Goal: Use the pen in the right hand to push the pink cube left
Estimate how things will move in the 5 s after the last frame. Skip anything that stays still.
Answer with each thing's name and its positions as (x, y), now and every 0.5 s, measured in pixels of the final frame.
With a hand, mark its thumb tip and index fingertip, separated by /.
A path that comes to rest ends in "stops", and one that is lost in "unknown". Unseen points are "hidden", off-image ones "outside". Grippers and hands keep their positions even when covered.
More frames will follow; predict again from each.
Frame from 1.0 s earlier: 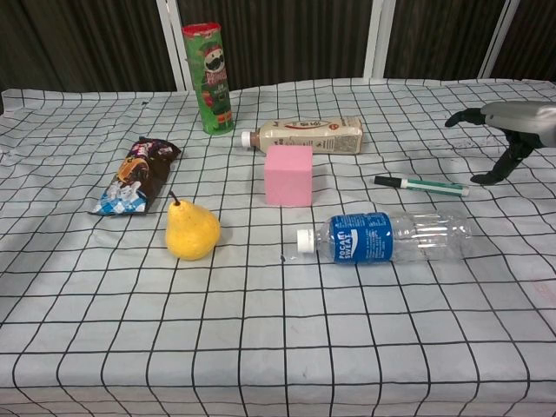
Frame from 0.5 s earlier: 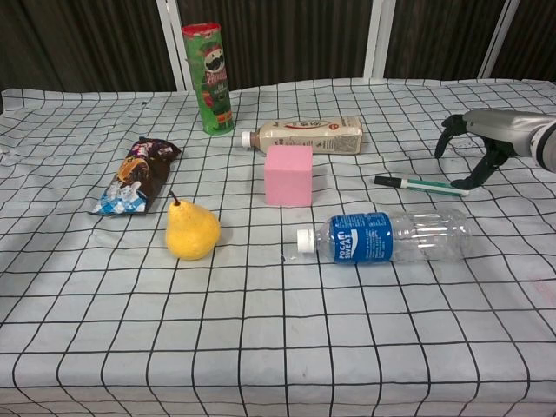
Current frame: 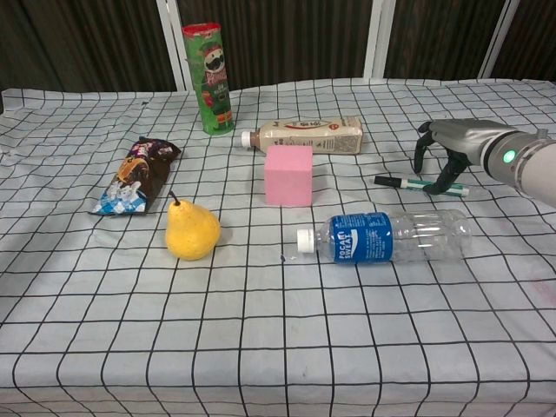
green and white marker pen with black cap: (421, 186) (422, 189) (424, 191) (426, 190) (429, 187) (429, 189) (428, 188) (426, 186) (407, 157) (394, 165) (364, 169)
right robot hand: (424, 189)/(417, 172) (415, 197)/(412, 182) (415, 198)/(414, 184) (415, 197)/(415, 182) (417, 194)/(417, 179) (418, 196)/(419, 181) (418, 196)/(418, 181) (416, 193)/(417, 179) (395, 164)/(397, 150) (384, 175)/(383, 160) (355, 179)/(353, 165)

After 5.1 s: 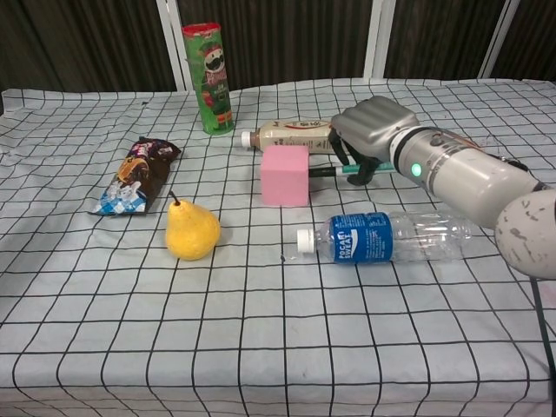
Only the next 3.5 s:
green and white marker pen with black cap: (357, 169) (328, 169) (296, 168) (293, 167) (383, 151) (452, 177) (452, 193) (452, 195)
pink cube: (285, 175) (255, 175) (225, 171) (206, 172) stops
right robot hand: (348, 180)/(347, 165) (318, 181)/(316, 165) (285, 178)/(284, 164) (282, 177)/(281, 162) (374, 162)/(371, 146) (444, 183)/(444, 168) (472, 188)/(451, 146) outside

